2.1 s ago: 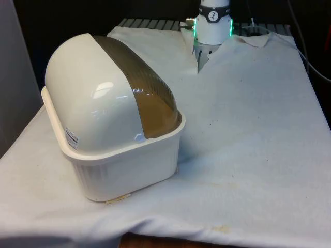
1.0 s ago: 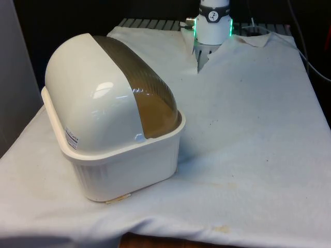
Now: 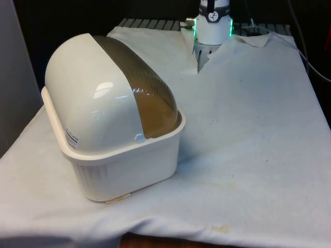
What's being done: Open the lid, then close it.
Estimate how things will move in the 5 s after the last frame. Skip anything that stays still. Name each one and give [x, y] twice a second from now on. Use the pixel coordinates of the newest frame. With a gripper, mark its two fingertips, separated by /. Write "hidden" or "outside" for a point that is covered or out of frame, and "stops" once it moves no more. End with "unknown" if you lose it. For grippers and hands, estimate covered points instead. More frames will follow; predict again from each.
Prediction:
black robot gripper: [209, 12]/[212, 12] [208, 26]/[211, 26] [207, 40]/[210, 40] [203, 53]/[206, 53] [198, 62]/[202, 62] [195, 69]/[199, 69] [191, 72]/[195, 72] [186, 74]/[190, 74] [182, 76]/[186, 77] [180, 79]/[184, 80] [186, 83]/[190, 84]

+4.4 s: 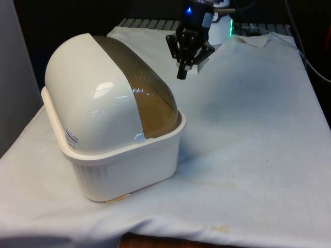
black robot gripper: [179, 78]/[183, 79] [185, 82]/[188, 83] [191, 86]/[194, 87] [196, 85]/[199, 86] [200, 79]/[203, 80] [201, 79]/[205, 80] [202, 79]/[205, 80] [200, 76]/[204, 77] [199, 76]/[203, 77] [198, 78]/[202, 79] [197, 80]/[202, 81]

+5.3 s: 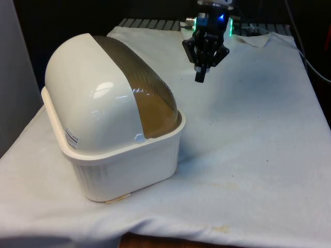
black robot gripper: [197, 81]/[201, 82] [196, 81]/[201, 82] [195, 82]/[200, 84] [192, 82]/[197, 84] [191, 81]/[196, 83] [193, 79]/[198, 82] [195, 77]/[199, 80] [193, 77]/[198, 81] [192, 79]/[197, 83] [190, 82]/[195, 86] [188, 86]/[193, 90]

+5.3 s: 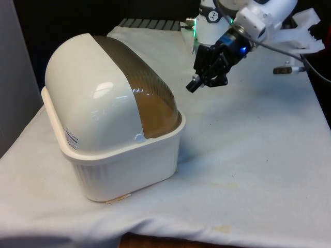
translucent brown lid: [141, 86] [140, 86] [140, 86] [140, 86] [139, 86] [139, 86] [139, 86] [137, 85] [134, 83] [131, 81] [126, 79]
black robot gripper: [187, 88]/[191, 92] [176, 90]/[180, 94] [165, 92]/[169, 96] [164, 94]/[167, 97] [165, 96]/[169, 99] [165, 91]/[169, 95] [165, 88]/[168, 91] [160, 82]/[163, 85] [153, 72]/[156, 76] [145, 63]/[148, 67] [132, 50]/[135, 53]

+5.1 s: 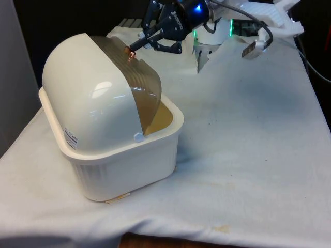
translucent brown lid: [125, 79] [117, 78] [112, 78] [111, 79] stops
black robot gripper: [129, 47]/[132, 51] [117, 44]/[119, 48] [114, 37]/[116, 42] [116, 32]/[119, 37] [118, 30]/[121, 35] [119, 27]/[123, 32] [119, 30]/[123, 36] [118, 35]/[123, 41] [114, 31]/[120, 38] [111, 28]/[116, 34] [107, 32]/[113, 38]

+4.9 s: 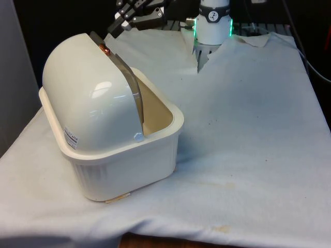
black robot gripper: [108, 32]/[114, 38] [103, 33]/[109, 38] [96, 34]/[102, 38] [94, 35]/[100, 39] [92, 37]/[99, 41] [94, 39]/[101, 42] [91, 40]/[98, 44] [88, 42]/[95, 46] [88, 44]/[95, 47] [92, 46]/[99, 50] [95, 46]/[103, 49]

